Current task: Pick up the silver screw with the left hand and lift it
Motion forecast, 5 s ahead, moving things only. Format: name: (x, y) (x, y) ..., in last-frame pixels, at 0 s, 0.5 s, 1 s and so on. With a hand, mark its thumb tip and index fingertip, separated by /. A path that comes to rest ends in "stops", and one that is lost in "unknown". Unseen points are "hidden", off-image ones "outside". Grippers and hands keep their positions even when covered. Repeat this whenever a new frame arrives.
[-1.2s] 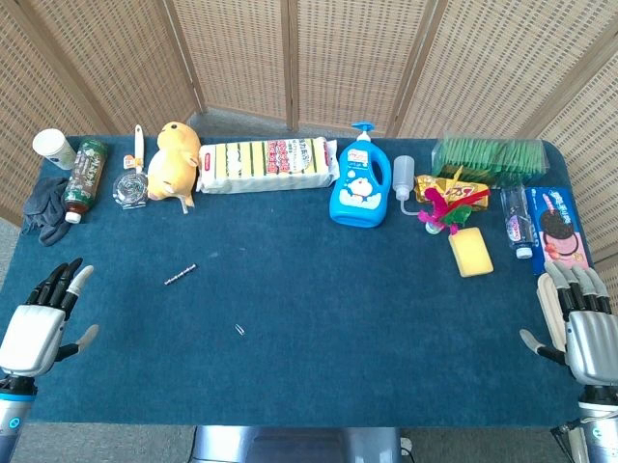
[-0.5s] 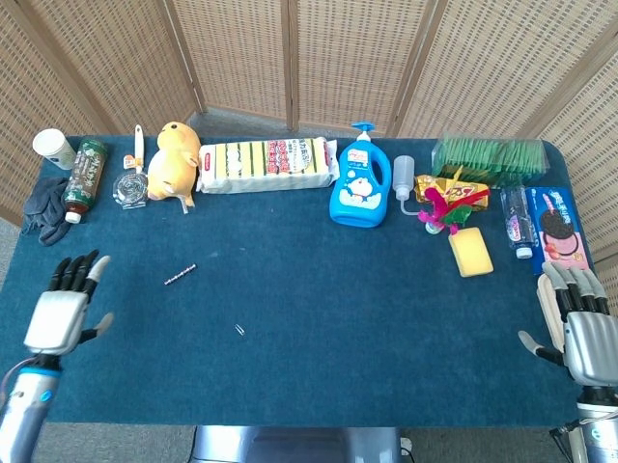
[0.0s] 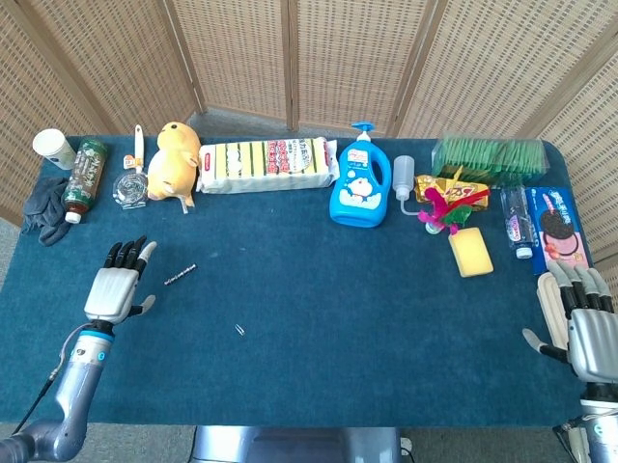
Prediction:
left robot hand: (154, 297)/(155, 243) (165, 291)/(169, 239) (171, 285)/(175, 234) (165, 273)/(169, 223) (159, 271)/(162, 226) (146, 283)/(147, 256) (154, 286)/(153, 264) (165, 284)/(163, 265) (168, 280)/(168, 266) (170, 281)/(169, 269) (171, 280)/(170, 271)

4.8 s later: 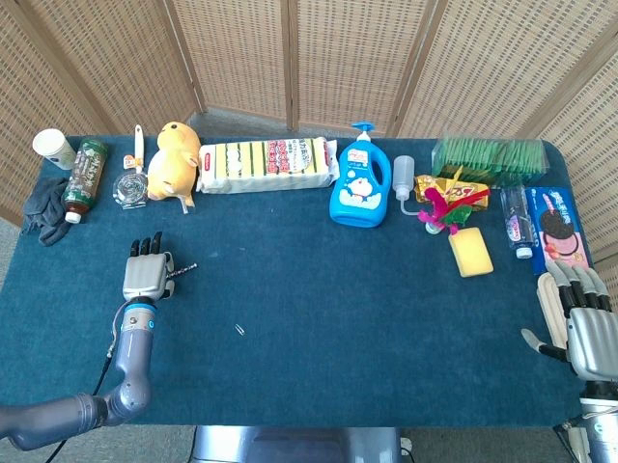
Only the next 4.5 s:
silver screw: (181, 271) (181, 271) (181, 269) (181, 268) (178, 266) (182, 268) (197, 282) (206, 304) (204, 320) (214, 331)
left robot hand: (171, 282)/(170, 270) (171, 279)/(170, 272) (170, 276)/(169, 270) (169, 274)/(169, 268) (170, 270)/(170, 264) (174, 272)/(175, 266) (188, 283)/(190, 278) (196, 304)/(200, 298) (196, 319)/(200, 313) (206, 330)/(210, 324)

